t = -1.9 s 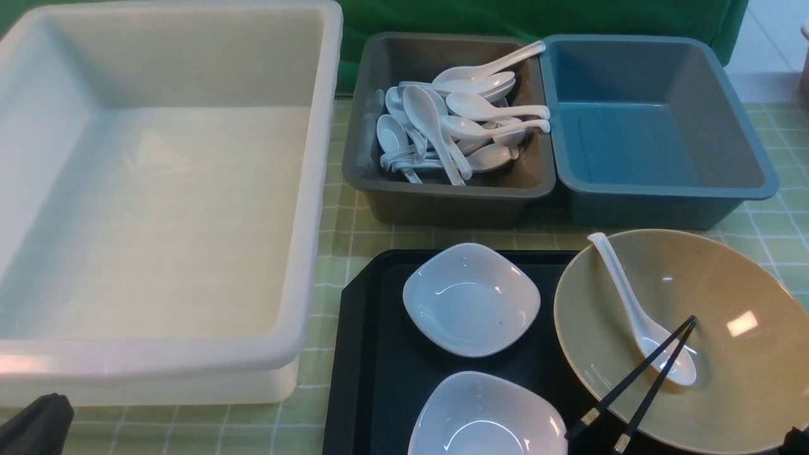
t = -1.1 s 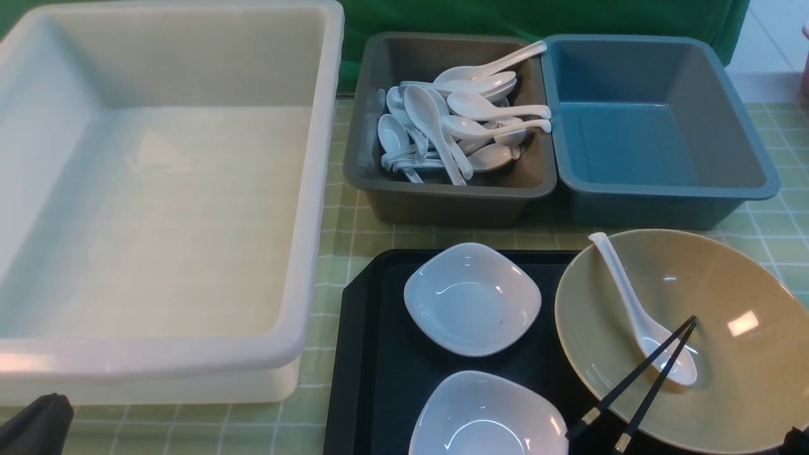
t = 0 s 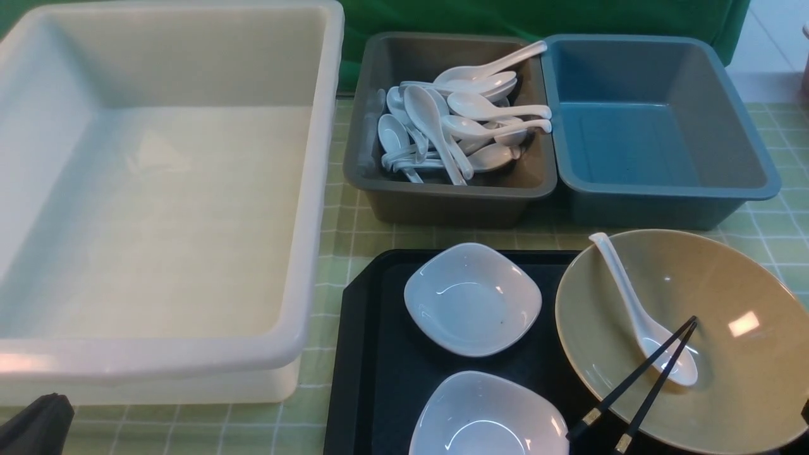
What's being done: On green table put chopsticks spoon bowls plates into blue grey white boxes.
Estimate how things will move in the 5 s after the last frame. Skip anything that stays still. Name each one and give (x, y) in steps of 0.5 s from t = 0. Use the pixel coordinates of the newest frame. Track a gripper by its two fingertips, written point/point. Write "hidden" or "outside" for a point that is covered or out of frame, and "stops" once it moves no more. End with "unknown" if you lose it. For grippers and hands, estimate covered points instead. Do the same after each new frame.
black chopstick: (631, 378) (631, 378) (631, 378) (631, 378) (631, 378) (631, 378) (631, 378) (631, 378) (617, 367) (612, 326) (609, 250)
black chopstick: (654, 393) (654, 393) (654, 393) (654, 393) (654, 393) (654, 393) (654, 393) (654, 393) (626, 375) (612, 330) (608, 254)
robot's left gripper: (59, 409)/(59, 409) (39, 357)/(39, 357) outside outside (136, 228)/(136, 228) (262, 307)/(262, 307) (259, 286)/(259, 286) (259, 285)/(259, 285) (259, 293)/(259, 293) (259, 295)/(260, 295) (257, 283)/(257, 283)
robot's right gripper: outside outside outside outside (784, 325)/outside (711, 352)/(709, 318) (694, 385)/(669, 326) (665, 379)/(645, 332) (648, 355)/(645, 348) (643, 330)/(642, 323) (620, 272)/(621, 266)

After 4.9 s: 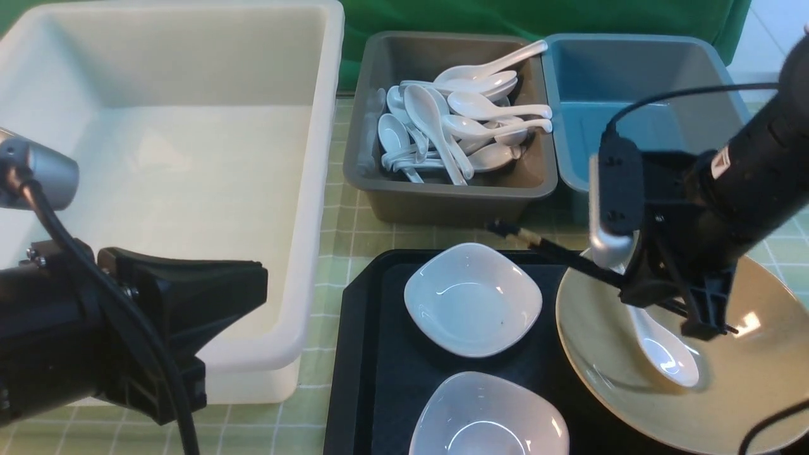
black chopstick: (612, 277) (597, 145) (609, 128) (628, 139) (640, 145) stops
black chopstick: (609, 281) (602, 147) (622, 129) (649, 141) (665, 148) stops
robot's left gripper: (258, 284)/(258, 285) (257, 282)/(257, 283) (258, 282)/(258, 282) (258, 282)/(258, 282) (254, 265)/(254, 265) (289, 229)/(290, 229) (270, 253)/(282, 258) (297, 265)/(310, 271) (333, 255)/(343, 266) (220, 181)/(236, 187) (196, 149)/(213, 155)
robot's right gripper: (627, 280)/(627, 273) (592, 164)/(596, 162) (630, 72)/(633, 75) (629, 103)/(642, 117) (655, 42)/(684, 43) (645, 201)/(675, 173) (641, 265)/(675, 238) (661, 253)/(694, 226) (645, 258)/(668, 243) (630, 280)/(648, 268) (616, 289)/(629, 282)

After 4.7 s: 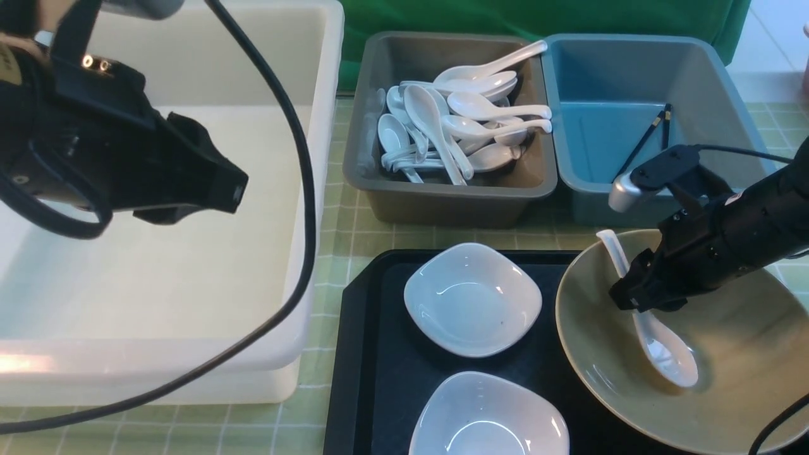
white soup spoon: (647, 317) (636, 311) (568, 159) (471, 93) (460, 125) (466, 154) hidden hidden (466, 154) stops
large tan bowl: (690, 341) (689, 336) (689, 335) (689, 335) (689, 335) (689, 335) (689, 335) (689, 335) (692, 343) (693, 297) (348, 154)
robot's left gripper: (220, 182)/(236, 188) (168, 145)/(186, 151) (182, 216)/(199, 221) (187, 199)/(204, 204) (183, 220)/(200, 225) (270, 295)/(285, 298) (407, 301)/(430, 304) (557, 278)/(621, 280) (568, 319)/(597, 321) (588, 249)/(589, 249) outside
robot's right gripper: (625, 285)/(643, 274) (613, 286)/(623, 281) (564, 146)/(574, 140) (447, 51)/(457, 48) (456, 62)/(480, 55) outside (773, 256)/(784, 246) (790, 397)/(803, 386) (793, 397)/(807, 384) (794, 384)/outside (793, 222)/(806, 200)

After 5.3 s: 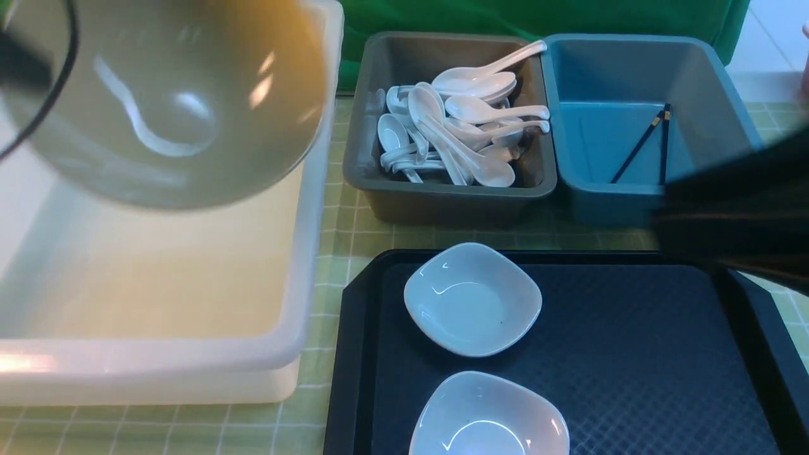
large tan bowl: (164, 78) (169, 235) (167, 252) (164, 260) stops
small white dish: (471, 300) (471, 300) (471, 300) (471, 300) (471, 300) (471, 300) (471, 300) (473, 300) (478, 285) (402, 247) (161, 234)
robot's left gripper: (56, 90)/(58, 89) (68, 241)/(70, 240) (82, 269)/(84, 268) (51, 274)/(99, 260) (12, 247)/(92, 225) (276, 205)/(333, 213) (427, 235)/(471, 259) (429, 268)/(464, 295) (448, 297)/(453, 300) (405, 125)/(407, 125) outside
robot's right gripper: (660, 178)/(669, 157) (522, 203)/(530, 182) (521, 205)/(530, 183) (522, 218)/(531, 194) (530, 222)/(542, 199) (660, 239)/(677, 216) (680, 332)/(697, 309) (679, 331)/(696, 306) (678, 327)/(695, 302) (664, 284)/(680, 257) (527, 247)/(528, 242)

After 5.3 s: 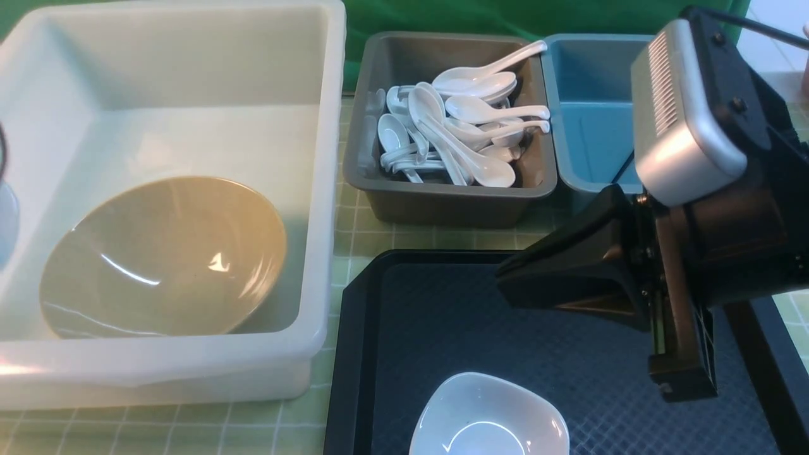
small white dish: (0, 225) (0, 259) (3, 270) (4, 288) (7, 290) (9, 291) hidden hidden (9, 291) stops
small white dish: (488, 432) (488, 432) (488, 432) (488, 432) (488, 432) (488, 432) (488, 432) (497, 417) (454, 200) (0, 183) (0, 240)
robot's left gripper: outside outside outside outside outside (342, 248)/(395, 271) (409, 398)/(461, 427) outside (399, 187)/(400, 187) outside outside
robot's right gripper: (513, 243)/(514, 240) (513, 248)/(514, 245) (513, 248)/(514, 245) (512, 249)/(514, 244) (523, 258)/(525, 252) (676, 265)/(680, 255) (754, 279)/(759, 264) (757, 282)/(762, 265) (752, 236)/(759, 219) (691, 199)/(692, 196) (681, 211)/(682, 208)

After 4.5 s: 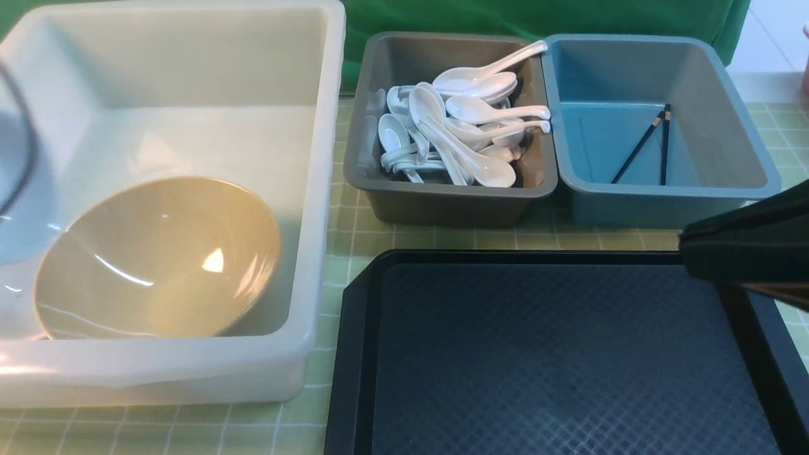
small white dish: (0, 183) (0, 240) (4, 273) (7, 283) stops
robot's left gripper: outside outside outside outside (145, 127)/(212, 133) (280, 249)/(280, 249) outside outside outside (122, 377)/(122, 377) (93, 417)/(93, 417)
robot's right gripper: (691, 199)/(692, 196) (681, 211)/(682, 208) (681, 214)/(683, 211) (678, 169)/(680, 166) (748, 110)/(753, 106) outside outside outside stops

